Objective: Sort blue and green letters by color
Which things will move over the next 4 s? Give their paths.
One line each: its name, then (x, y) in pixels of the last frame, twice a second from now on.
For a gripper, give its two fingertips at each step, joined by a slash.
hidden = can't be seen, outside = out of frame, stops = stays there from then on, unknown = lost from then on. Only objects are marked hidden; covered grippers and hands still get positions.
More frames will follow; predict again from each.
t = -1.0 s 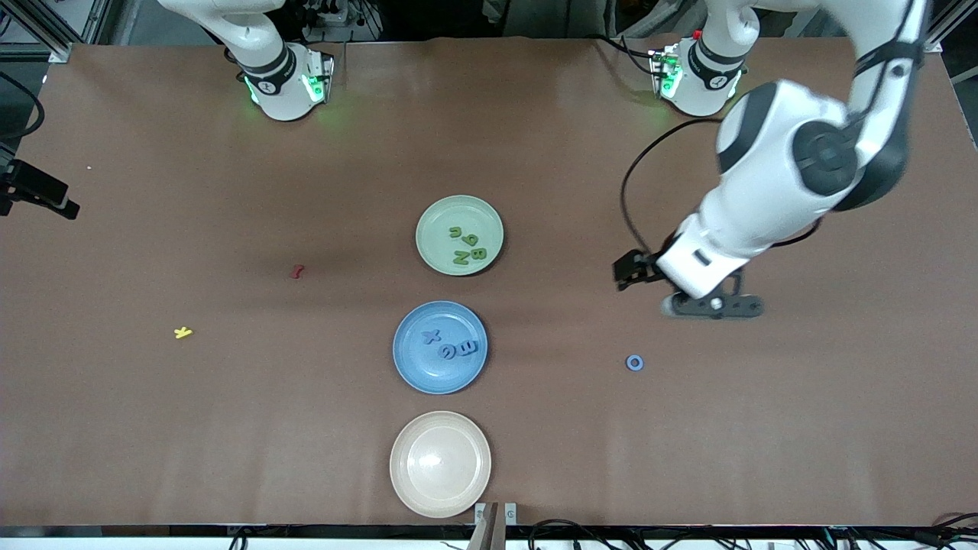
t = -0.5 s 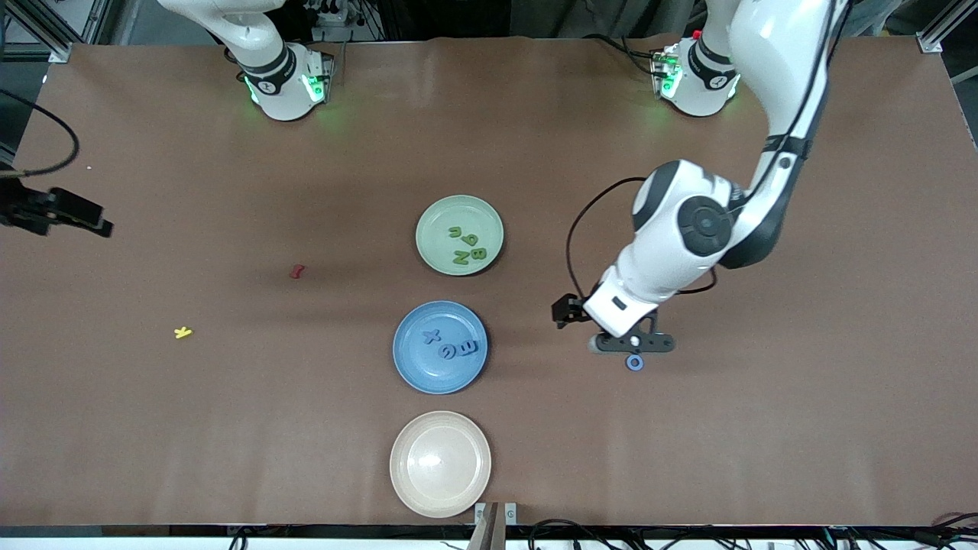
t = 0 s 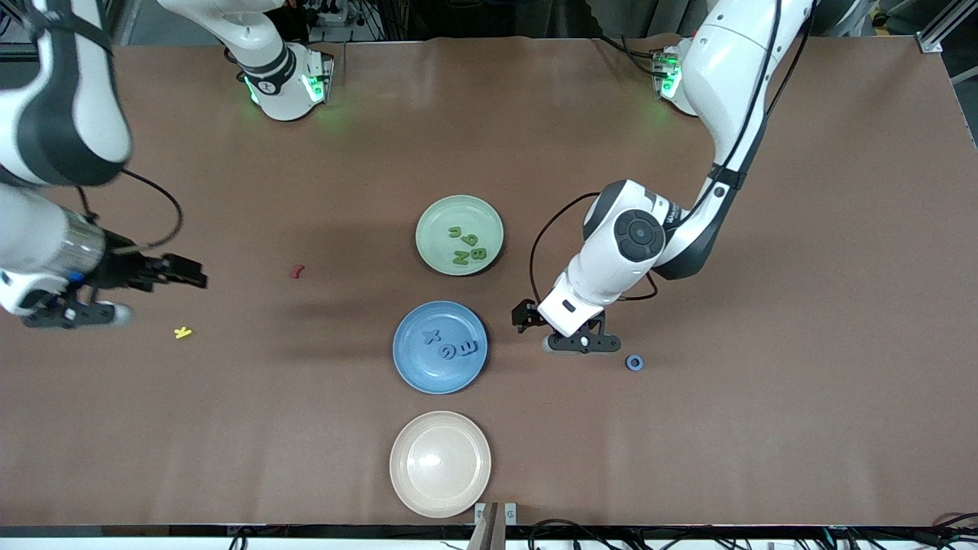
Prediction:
robot's left gripper: (520, 330)/(563, 331) (517, 331)/(559, 332) (520, 338)/(564, 339) (580, 340)/(628, 338) (654, 305)/(708, 301) (725, 260)/(785, 256) (748, 227)/(811, 222) (760, 218)/(825, 214) (761, 218)/(825, 214)
robot's right gripper: (156, 287)/(206, 283) (272, 334)/(316, 328) (329, 341)/(371, 337) (348, 346)/(388, 342) (308, 348)/(351, 345) (219, 337)/(265, 337) (120, 305)/(172, 305) (56, 259)/(114, 263) (19, 234)/(83, 239)

